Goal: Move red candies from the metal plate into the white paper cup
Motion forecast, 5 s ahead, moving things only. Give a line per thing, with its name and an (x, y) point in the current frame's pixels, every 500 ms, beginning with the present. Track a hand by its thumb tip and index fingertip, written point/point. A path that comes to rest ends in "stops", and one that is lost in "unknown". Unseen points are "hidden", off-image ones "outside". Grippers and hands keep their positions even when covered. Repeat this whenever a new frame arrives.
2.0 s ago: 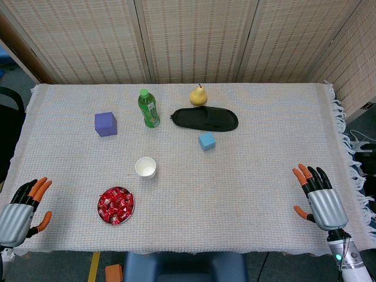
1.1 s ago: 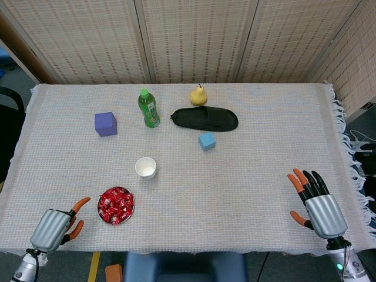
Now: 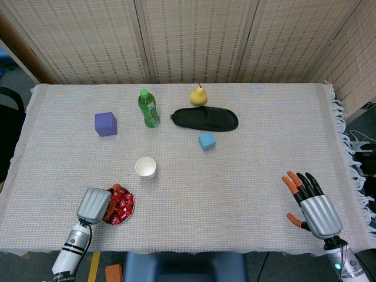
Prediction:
red wrapped candy: (113, 193) (113, 193) (113, 193) (113, 193) (113, 193) (115, 185) (129, 173) (152, 171) hidden (146, 170) (146, 170)
left robot hand: (114, 202)/(120, 187) (113, 200)/(119, 187) (115, 199)/(119, 188) (116, 198)/(119, 188) (115, 196)/(117, 187) (115, 188)/(118, 180) (129, 176)/(131, 168) (151, 174)/(155, 166) (149, 172)/(155, 158) (141, 180)/(148, 163) (127, 199)/(135, 181)

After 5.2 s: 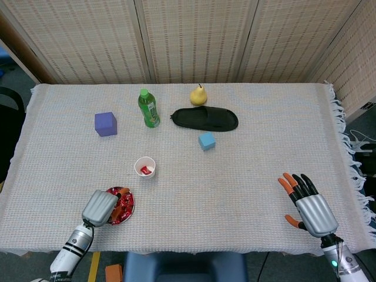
red wrapped candy: (123, 205) (123, 205) (124, 206) (125, 208) (125, 209) (125, 209) (125, 209) (126, 209) (128, 210) stops
left robot hand: (121, 207)/(129, 190) (118, 210)/(126, 192) (118, 209)/(125, 194) (119, 209)/(125, 197) (120, 209)/(124, 199) (120, 208)/(124, 199) (119, 207)/(123, 198) (120, 206)/(123, 198) (124, 206)/(127, 198) stops

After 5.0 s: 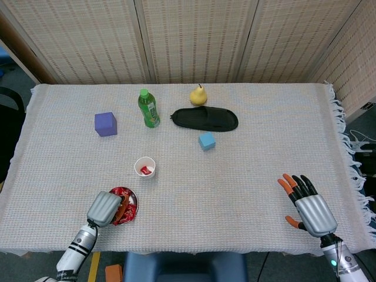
red wrapped candy: (129, 211) (128, 210) (128, 210) (128, 210) (128, 210) (127, 210) (124, 198) (138, 180) (149, 172) stops
left robot hand: (124, 207)/(128, 199) (123, 216)/(133, 197) (129, 218)/(135, 207) (127, 215)/(132, 205) (124, 214)/(130, 202) (125, 215)/(130, 205) (122, 201)/(126, 192) (136, 184)/(139, 175) (146, 176)/(149, 167) (146, 171)/(151, 159) (134, 184)/(142, 166)

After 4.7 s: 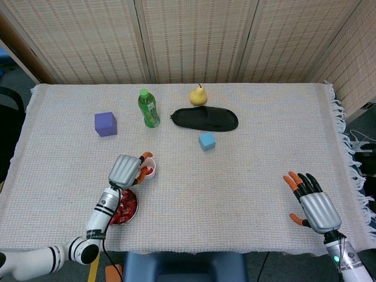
red wrapped candy: hidden (119, 192) (117, 191) (113, 191) (113, 192) (113, 192) (112, 194) (113, 192) (125, 179) (142, 168) (147, 167)
left robot hand: (146, 169)/(152, 155) (127, 193)/(135, 173) (119, 207)/(126, 188) (119, 208)/(126, 194) (118, 207)/(124, 195) (116, 204)/(122, 195) (114, 201)/(118, 193) (112, 197)/(118, 190) (124, 183)/(131, 176) (142, 172)/(148, 165) (145, 171)/(151, 164)

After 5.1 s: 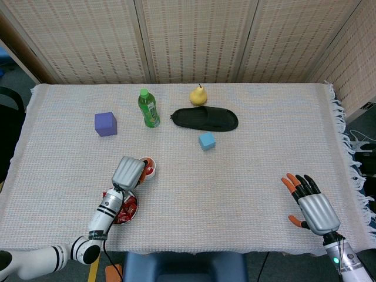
red wrapped candy: hidden hidden (112, 201) (112, 201) (110, 200) (108, 201) (108, 201) (106, 199) (117, 180) (135, 169) (145, 166)
left robot hand: (145, 171)/(151, 164) (146, 170)/(152, 161) (140, 177)/(147, 161) (122, 198)/(129, 178) (113, 206)/(119, 187) (110, 208)/(115, 194) (109, 206)/(114, 196) (106, 201)/(112, 193) (116, 183)/(121, 177) (133, 172)/(138, 166) (143, 169)/(149, 162)

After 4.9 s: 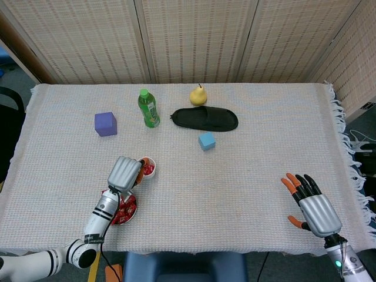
red wrapped candy: (106, 195) (106, 195) hidden hidden (105, 197) (105, 197) (104, 198) (104, 198) (106, 194) (121, 181) (140, 169)
left robot hand: (143, 169)/(148, 162) (146, 170)/(150, 160) (142, 178)/(149, 163) (117, 199)/(123, 180) (109, 203)/(115, 186) (105, 204)/(110, 189) (104, 203)/(107, 191) (104, 203)/(106, 192) (106, 198)/(108, 188) (121, 185)/(123, 175) (140, 173)/(142, 164)

